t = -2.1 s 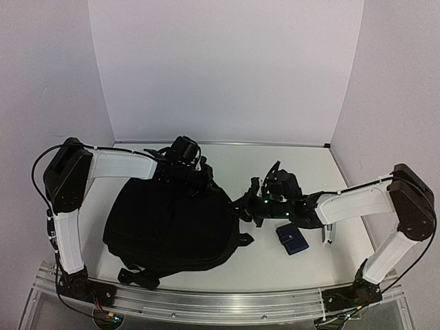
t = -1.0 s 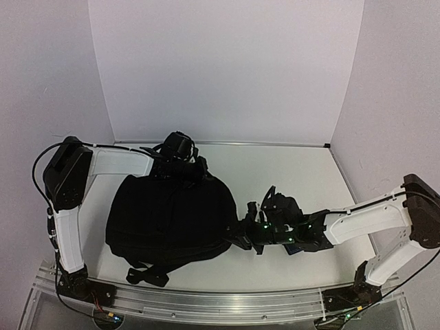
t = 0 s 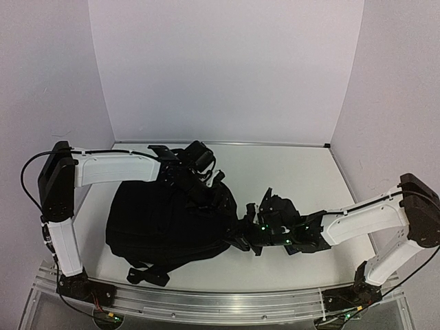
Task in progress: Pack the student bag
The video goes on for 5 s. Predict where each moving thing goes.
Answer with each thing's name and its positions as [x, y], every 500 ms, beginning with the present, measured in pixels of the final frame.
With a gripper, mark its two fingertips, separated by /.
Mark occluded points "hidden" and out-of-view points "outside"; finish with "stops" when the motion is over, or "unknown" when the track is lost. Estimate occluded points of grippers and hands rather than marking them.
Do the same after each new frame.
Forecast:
black backpack: [170, 217] [170, 217] [172, 211] [175, 206] [177, 205] [176, 204] [174, 204] [173, 204] [174, 203] [175, 203] [183, 204]
robot's left gripper: [214, 217]/[233, 215] [229, 223]/[233, 223] [233, 203]/[234, 203] [234, 185]/[235, 184] [234, 174]/[235, 174] [231, 168]/[232, 168] [229, 168]/[230, 168] [225, 165]/[227, 164] [187, 144]/[208, 139] [130, 177]/[148, 165] [140, 196]/[154, 183]
robot's right gripper: [223, 238]/[223, 238] [223, 238]/[223, 238] [226, 230]/[226, 230] [223, 218]/[223, 218] [212, 219]/[212, 219] [203, 220]/[203, 220] [198, 220]/[198, 220] [192, 218]/[199, 224] [221, 191]/[238, 204] [213, 202]/[230, 212] [226, 198]/[227, 199]

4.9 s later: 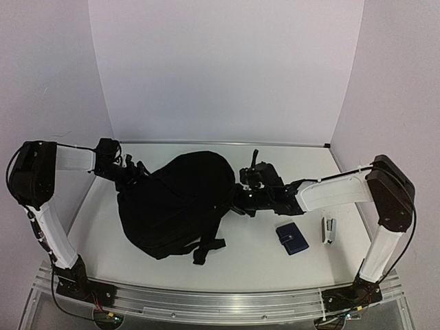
black backpack: [177, 202] [207, 209] stops
robot's left gripper: [138, 190]/[152, 178] [161, 214]/[178, 202] [152, 200]/[169, 187] [160, 194]/[179, 183] [164, 198]/[180, 190] [175, 197]/[177, 196] [176, 196]/[177, 196] [176, 196]/[177, 195] [175, 195]/[176, 194] [173, 196]/[174, 195] [169, 197]/[170, 196]
robot's right gripper: [222, 201]/[225, 203] [252, 181]/[253, 182] [265, 157]/[277, 163] [214, 164]/[222, 167] [183, 192]/[192, 193] [187, 200]/[196, 201] [188, 202]/[194, 202] [187, 202]/[193, 203] [194, 202]/[194, 202] [213, 195]/[213, 195] [238, 194]/[238, 194]

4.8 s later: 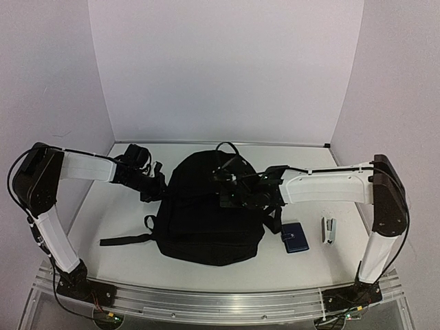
black backpack: [212, 211] [207, 210] [206, 210] [205, 211] [205, 212] [203, 211] [202, 211] [200, 210] stops
robot's left gripper: [171, 196]/[172, 196] [164, 200]/[165, 199] [150, 203]/[165, 197] [175, 186]/[191, 191] [191, 193]/[207, 202] [189, 183]/[207, 198] [192, 182]/[197, 186] [191, 189]/[191, 190] [194, 199]/[195, 199] [180, 204]/[181, 204] [180, 204]/[182, 203]
robot's right gripper: [230, 194]/[230, 194] [250, 192]/[250, 192] [248, 186]/[268, 191] [254, 226]/[270, 233] [247, 234]/[254, 238] [246, 234]/[251, 236] [247, 232]/[248, 233] [250, 214]/[251, 215] [249, 179]/[254, 180] [254, 154]/[275, 158] [228, 177]/[251, 180]

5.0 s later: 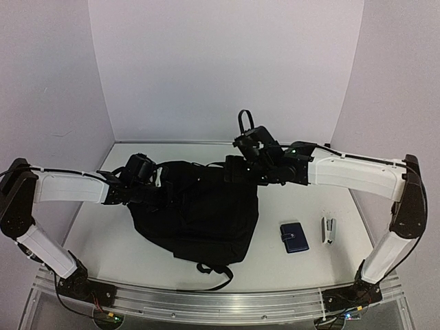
robot's left gripper: [180, 203]/[181, 203] [177, 203]/[184, 201] [180, 199]/[180, 199] [196, 202]/[197, 202] [197, 204]/[198, 204] [197, 204]/[198, 204] [196, 204]/[197, 204] [194, 204]/[194, 204] [188, 204]/[188, 203] [181, 204]/[191, 199] [168, 194]/[185, 184]
robot's right gripper: [225, 170]/[249, 173] [234, 208]/[249, 210] [237, 208]/[237, 208] [256, 186]/[258, 186] [234, 167]/[256, 166] [202, 189]/[228, 180] [210, 200]/[235, 188] [227, 188]/[233, 186] [229, 187]/[237, 186] [234, 167]/[265, 168] [290, 216]/[310, 222]

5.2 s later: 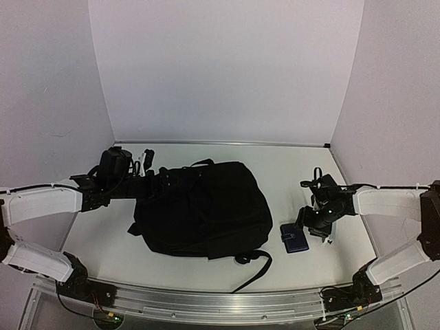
navy blue wallet: [294, 237] [293, 237] [290, 232] [298, 197] [270, 181] [247, 178] [243, 177] [200, 166] [170, 168] [163, 172] [172, 179]
robot's left gripper: [165, 192]/[182, 182] [162, 192]/[180, 182] [162, 194]/[179, 184] [169, 186]/[185, 177] [219, 184]/[231, 179] [233, 184]/[241, 180] [237, 178]/[239, 177] [198, 171]/[200, 169] [159, 169]/[161, 167] [158, 174]/[161, 172] [168, 181]/[171, 178]
robot's right gripper: [295, 227]/[310, 232] [295, 232]/[303, 236] [297, 231]/[299, 232] [311, 201]/[312, 201] [286, 172]/[287, 172] [257, 174]/[257, 174] [254, 172]/[256, 174] [247, 167]/[264, 177] [208, 199]/[236, 197] [207, 204]/[232, 197] [225, 193]/[227, 193]

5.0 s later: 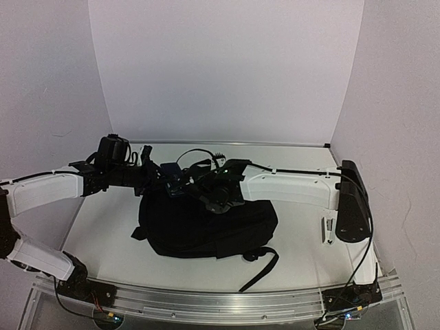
black backpack: [207, 212] [216, 213] [216, 213] [216, 213] [219, 212] stops
navy blue wallet: [173, 179] [199, 175] [207, 190] [213, 195] [219, 196] [224, 197] [225, 195] [223, 195] [224, 198] hidden hidden
robot's left gripper: [171, 182]/[173, 179] [195, 178]/[197, 175] [201, 193]/[203, 190] [212, 199]/[213, 195] [221, 202]/[223, 198] [225, 199]/[226, 195] [227, 191]/[229, 188] [220, 195]/[228, 185] [219, 200]/[224, 196] [231, 196]/[232, 194] [227, 195]/[233, 191]
robot's right gripper: [227, 191]/[228, 191] [234, 186]/[234, 186] [234, 185]/[234, 185] [232, 186]/[233, 186] [236, 182]/[236, 183] [234, 182]/[235, 182] [233, 186]/[233, 186] stops

